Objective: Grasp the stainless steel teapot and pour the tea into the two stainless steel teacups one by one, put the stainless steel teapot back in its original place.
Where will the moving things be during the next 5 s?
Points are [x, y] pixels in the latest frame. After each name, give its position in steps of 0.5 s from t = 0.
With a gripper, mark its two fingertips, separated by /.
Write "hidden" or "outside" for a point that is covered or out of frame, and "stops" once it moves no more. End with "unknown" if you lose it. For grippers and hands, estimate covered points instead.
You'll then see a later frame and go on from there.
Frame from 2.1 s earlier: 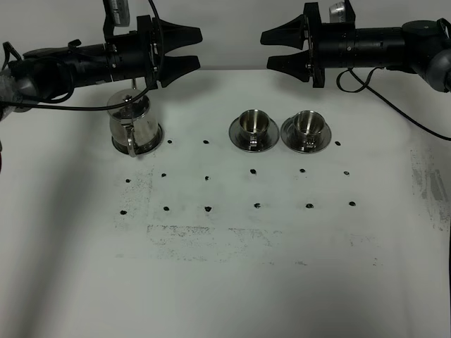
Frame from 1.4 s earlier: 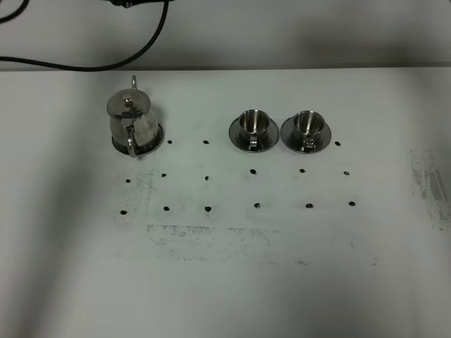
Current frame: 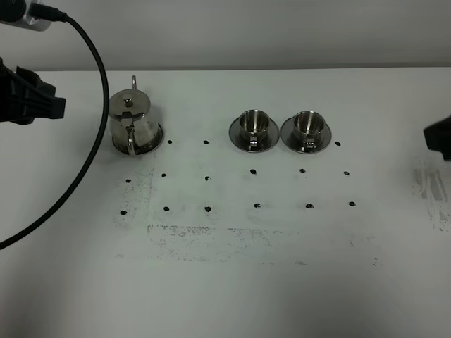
left gripper: outside outside outside [0, 154]/[30, 157] [0, 147]/[30, 151] [10, 137]/[40, 141] [89, 131]/[118, 137] [93, 136]/[122, 144] [69, 139]/[99, 143] [81, 137]/[111, 137] [93, 139]/[122, 139]

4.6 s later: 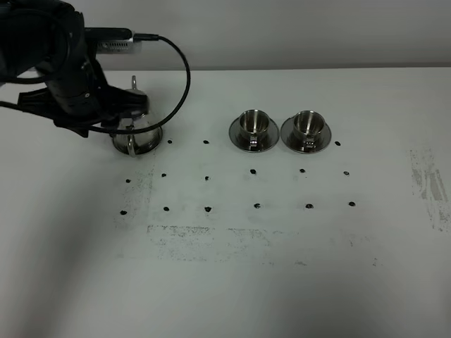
left gripper: [85, 136]/[114, 135] [97, 140]/[124, 140] [109, 143]/[135, 145] [117, 145]/[140, 149] [107, 140]/[129, 148] [89, 128]/[114, 138] [78, 119]/[103, 129] [89, 130]/[112, 139] [99, 134]/[119, 142] [109, 133]/[119, 137] [113, 135]/[121, 138]

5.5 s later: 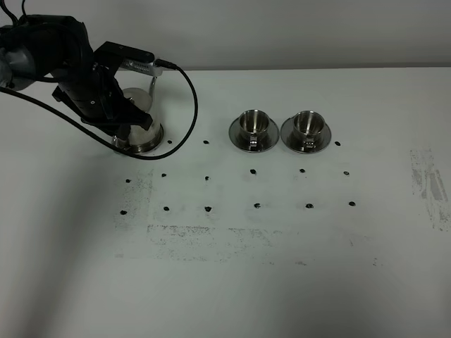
stainless steel teapot: [136, 118] [154, 92] [188, 65] [236, 63] [248, 59] [254, 59] [262, 65] [262, 70] stops
left gripper: [118, 137]/[123, 139] [133, 110]/[138, 113] [164, 83]/[169, 86] [206, 76]/[210, 80] [216, 64]/[219, 68] [223, 54]/[224, 60] [233, 55]/[232, 60] [238, 54]/[236, 59] [240, 51]/[237, 56] [241, 50]/[237, 54] [243, 49]/[240, 53]

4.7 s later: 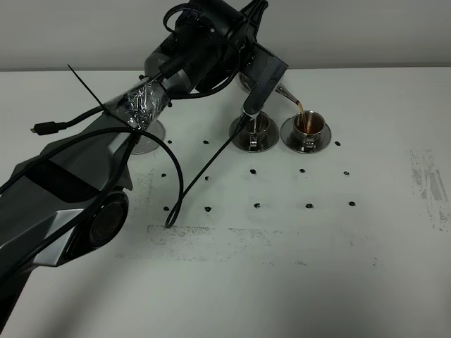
stainless steel teapot: [259, 69] [261, 69] [264, 68] [266, 69] [268, 70] [269, 68] [266, 63] [261, 77] [263, 115] [264, 144] [264, 136]
left gripper: [241, 49]/[237, 54] [244, 49]/[241, 53] [249, 47]/[245, 51] [251, 48]/[248, 52] [254, 49]/[250, 53] [251, 49]/[248, 53] [241, 48]/[239, 53] [231, 69]/[230, 75] [230, 122]/[232, 127] [233, 156]/[237, 160] [233, 150]/[237, 154]

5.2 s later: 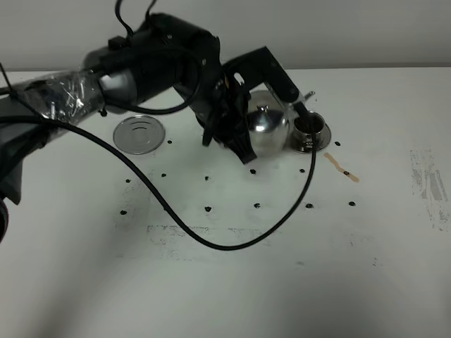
stainless steel teapot: [264, 122] [186, 69] [183, 75] [190, 75] [197, 74] [202, 72] [204, 70] [206, 72] [207, 71] [208, 71] [209, 75]
left gripper: [231, 135]/[235, 139] [157, 74]/[159, 79] [158, 68]/[157, 73] [167, 63]/[166, 68] [177, 57]/[175, 63] [185, 53]/[182, 57] [189, 51]/[185, 55] [191, 52]/[188, 56] [193, 51]/[189, 55] [193, 52]/[190, 56] [190, 57]/[188, 61]

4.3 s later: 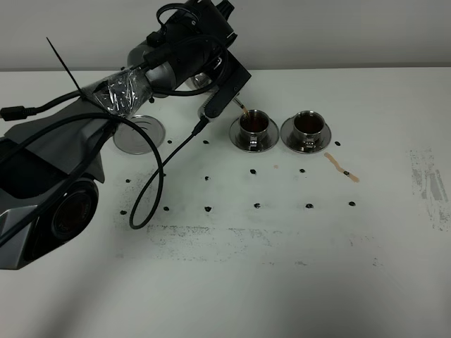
stainless steel teapot: [208, 70] [208, 73] [209, 76] [208, 83] [199, 105] [192, 129] [185, 149] [133, 116] [128, 116] [133, 119] [137, 119]
left gripper: [194, 50]/[190, 54] [191, 55]/[188, 60] [189, 60]/[186, 65] [184, 72]/[183, 76] [170, 109]/[172, 113] [161, 145]/[165, 149] [158, 166]/[162, 170] [108, 136]/[113, 139] [107, 135]/[112, 137] [113, 138]/[118, 140] [116, 137]/[124, 140]

